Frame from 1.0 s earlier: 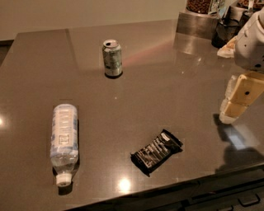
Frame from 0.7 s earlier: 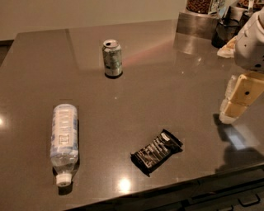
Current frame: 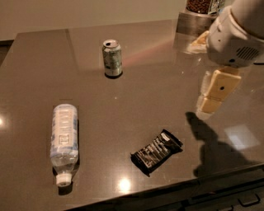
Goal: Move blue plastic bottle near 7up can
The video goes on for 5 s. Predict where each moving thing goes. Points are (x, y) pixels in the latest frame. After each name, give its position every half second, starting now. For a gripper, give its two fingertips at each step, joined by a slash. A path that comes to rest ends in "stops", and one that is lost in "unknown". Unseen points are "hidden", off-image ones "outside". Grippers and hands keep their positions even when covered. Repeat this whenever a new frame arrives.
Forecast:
plastic water bottle with blue label: (65, 142) (65, 142) (65, 142) (65, 142) (65, 142) (65, 142) (65, 142) (65, 142) (65, 142) (65, 139) (68, 131)
robot gripper: (186, 51)/(201, 117) (161, 50)/(181, 118) (127, 55)/(158, 123) (99, 66)/(140, 128) (70, 76)/(122, 133) (52, 90)/(114, 137) (39, 105)/(108, 141) (33, 119)/(105, 144) (28, 129)/(101, 147) (41, 135)/(86, 147) (52, 128)/(80, 138)

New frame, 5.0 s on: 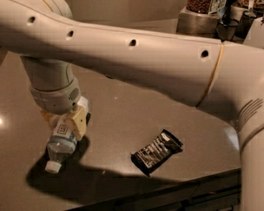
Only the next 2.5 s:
plastic water bottle with blue label: (68, 131) (77, 113) (85, 95) (88, 91) (92, 88) (90, 85)
robot gripper: (52, 128)/(80, 138) (64, 110)/(87, 121) (75, 92)/(94, 104) (79, 89)/(96, 100) (82, 86)/(99, 97) (80, 84)/(98, 95)

